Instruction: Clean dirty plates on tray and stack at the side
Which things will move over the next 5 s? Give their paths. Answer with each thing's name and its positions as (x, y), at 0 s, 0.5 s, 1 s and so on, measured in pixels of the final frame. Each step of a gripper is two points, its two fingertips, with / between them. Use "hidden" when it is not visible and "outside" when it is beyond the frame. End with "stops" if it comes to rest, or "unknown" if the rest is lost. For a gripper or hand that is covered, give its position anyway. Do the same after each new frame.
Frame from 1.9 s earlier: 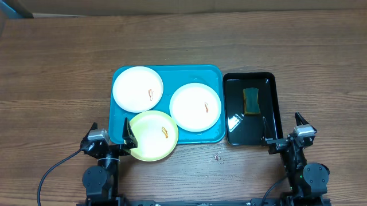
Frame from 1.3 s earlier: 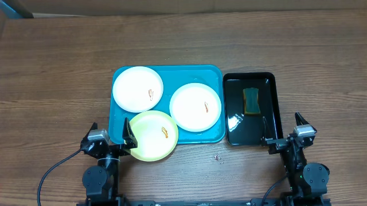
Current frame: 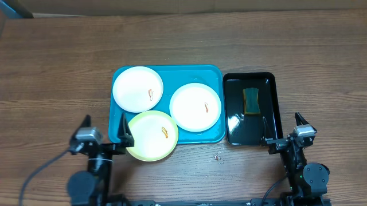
robot's left gripper: (90, 115)/(122, 112) (98, 76)/(131, 71) (146, 96)/(169, 94) (156, 109)/(175, 108) (168, 106)/(179, 106) (168, 106)/(177, 106) (171, 105)/(177, 105) (173, 105)/(173, 105) (172, 104)/(172, 104) (163, 102)/(171, 101) (163, 102)/(171, 101)
robot's right gripper: (264, 119)/(295, 114) (264, 118)/(296, 114) (264, 118)/(296, 114) (264, 118)/(296, 114) (264, 118)/(296, 114) (264, 118)/(296, 114) (264, 118)/(296, 114) (261, 120)/(290, 114) (259, 91)/(289, 91) (249, 100)/(264, 102) (247, 111)/(252, 111)

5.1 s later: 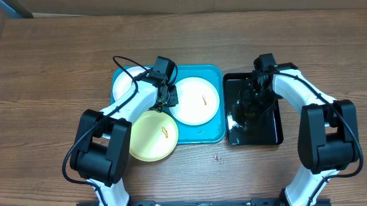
green and yellow sponge: (251, 105) (251, 106) (251, 109) (252, 108) (251, 108) (222, 99) (214, 99) (213, 105) (204, 107) (212, 93) (249, 100)
robot's left gripper: (163, 102)/(171, 101) (163, 102)/(171, 101) (169, 102)/(169, 102) (163, 102)/(176, 101) (167, 101)/(175, 101) stops
robot's right gripper: (248, 112)/(251, 112) (245, 100)/(261, 100) (252, 109)/(253, 109) (251, 105)/(251, 105) (250, 105)/(250, 105) (224, 94)/(225, 94) (214, 92)/(214, 92) (214, 102)/(214, 102) (198, 105)/(198, 105) (209, 90)/(209, 90) (248, 101)/(248, 101)

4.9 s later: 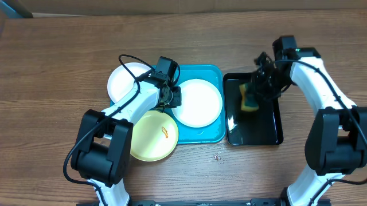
white plate: (197, 103) (197, 103) (197, 103) (198, 88) (200, 72) (218, 73) (243, 71) (242, 66) (232, 69) (171, 68) (84, 90)
green and yellow sponge: (248, 97) (252, 109) (252, 108) (252, 108) (252, 108) (252, 108) hidden hidden hidden (252, 108) (252, 108)
robot's left gripper: (170, 102)/(174, 101) (167, 101)/(178, 100) (169, 101)/(177, 100) (173, 91)/(173, 91) (174, 66)/(174, 66) (194, 63)/(194, 63) (229, 66)/(229, 66) (229, 62)/(229, 62) (218, 67)/(218, 68) (124, 65)/(125, 65) (38, 108)/(39, 108)
robot's right gripper: (246, 95)/(246, 95) (245, 103)/(258, 105) (284, 70)/(307, 83) (293, 67)/(315, 81) stops

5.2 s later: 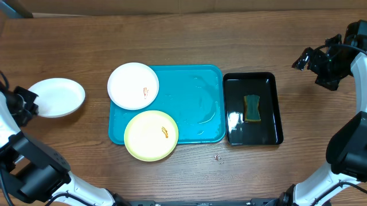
white plate: (56, 98) (74, 100) (81, 99) stops
yellow-green plate: (151, 136) (151, 136) (151, 136) (151, 136) (151, 136) (151, 136) (151, 136) (157, 132) (167, 125) (181, 110) (186, 108)
robot's left gripper: (37, 114)/(37, 113) (57, 117)/(61, 111) (82, 125)/(90, 110) (108, 135)/(125, 127) (121, 152)/(139, 147) (128, 151)/(141, 144) (125, 152)/(138, 145) (132, 154)/(132, 154) (143, 137)/(143, 137) (160, 114)/(161, 113) (153, 109)/(167, 106)

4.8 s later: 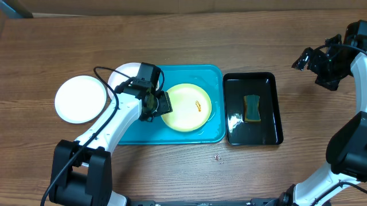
robot's left gripper: (152, 112)/(168, 107) (154, 111)/(167, 108) (160, 116)/(165, 115) (159, 115)/(167, 114) stops
robot's right gripper: (293, 67)/(315, 81) (293, 67)/(315, 81) (286, 66)/(305, 84) (254, 91)/(277, 100) (241, 107)/(269, 112) (249, 114)/(255, 115) (242, 100)/(256, 102) (246, 104)/(251, 105) (248, 101)/(261, 103) (252, 115)/(254, 115) (255, 111)/(255, 111)

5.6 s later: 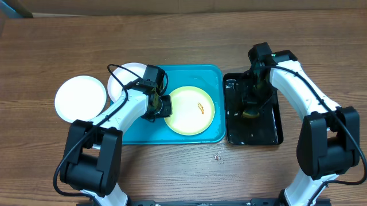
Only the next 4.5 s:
green and yellow sponge: (251, 108) (250, 104) (248, 102) (245, 98) (219, 100) (199, 108) (198, 109) (198, 110) (196, 114) (195, 116)
robot's left gripper: (160, 113)/(168, 112) (164, 113)/(164, 113) (163, 115)/(163, 115) stops
robot's right gripper: (251, 106)/(251, 106) (256, 102)/(256, 102) (249, 99)/(249, 99) (251, 94)/(251, 94) (220, 96)/(220, 96) (202, 103)/(202, 103) (207, 107)/(207, 107) (205, 107)/(205, 107) (199, 114)/(199, 114) (188, 120)/(188, 120)

